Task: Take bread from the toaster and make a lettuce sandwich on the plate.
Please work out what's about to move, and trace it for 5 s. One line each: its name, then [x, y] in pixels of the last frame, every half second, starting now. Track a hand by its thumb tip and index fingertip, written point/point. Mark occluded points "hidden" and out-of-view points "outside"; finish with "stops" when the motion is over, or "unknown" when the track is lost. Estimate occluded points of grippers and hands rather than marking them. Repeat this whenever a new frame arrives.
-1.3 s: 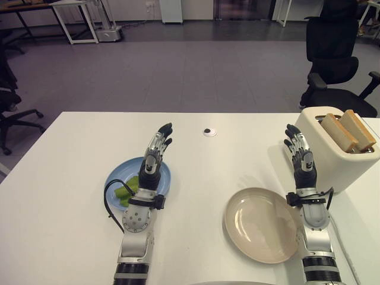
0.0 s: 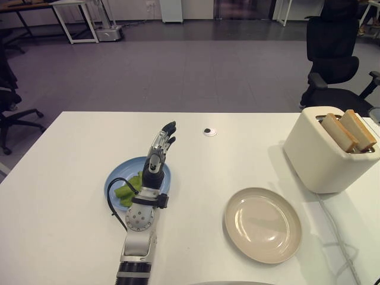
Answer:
bread slice: [356, 133] [356, 133] [358, 127] [363, 99] [350, 105] [309, 160] [269, 215] [261, 226] stops
green lettuce leaf: [137, 187] [137, 187] [137, 187] [137, 187] [137, 187] [137, 187] [137, 187] [137, 187] [135, 191] [178, 177] [251, 216]
left robot hand: [155, 158]/[174, 122] [153, 158]/[172, 122] [151, 158]/[170, 122] [151, 158]/[171, 121] [150, 158]/[170, 121] [148, 157]/[166, 120] [145, 157]/[163, 120] [142, 182]/[138, 155] [130, 187]/[126, 176] [166, 171]/[171, 159] [245, 202]/[250, 194]
right robot hand: outside outside [360, 137]/[369, 126] outside outside outside [289, 187]/[258, 182] [341, 140]/[291, 129] [370, 116]/[310, 101] [372, 114]/[312, 99] [374, 111]/[317, 97]

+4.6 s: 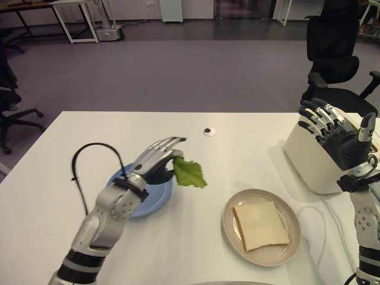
bread slice: [261, 226] [261, 226] [261, 226] [261, 226] [261, 226] [261, 226] [261, 226] [261, 223] [261, 221] [261, 221] [249, 196]
bread slice: [341, 136] [341, 136] [341, 136] [342, 135] [328, 152] [305, 182] [281, 212] [270, 216] [264, 215] [264, 215] [252, 192]
green lettuce leaf: [189, 173] [266, 227] [266, 221] [267, 219] [267, 219] [267, 219] [267, 219] [268, 215] [269, 212] [269, 212] [256, 187]
beige plate: [262, 227] [262, 227] [262, 227] [262, 227] [262, 227] [262, 227] [262, 227] [262, 225] [262, 223] [262, 223] [249, 198]
left robot hand: [176, 167]/[182, 154] [262, 210]/[267, 204] [266, 220]/[273, 191] [237, 181]/[242, 149] [216, 153]/[220, 124] [215, 153]/[219, 124] [214, 154]/[218, 124] [219, 162]/[223, 130] [220, 192]/[226, 166] [215, 253]/[223, 244] [226, 250]/[233, 248]
right robot hand: [372, 113]/[312, 99] [375, 110]/[318, 97] outside [341, 140]/[352, 126] [328, 153]/[333, 140] [305, 175]/[302, 163] [283, 197]/[270, 185] [277, 193]/[256, 187] [285, 204]/[264, 203] [306, 249]/[298, 249] [283, 241]/[279, 238]

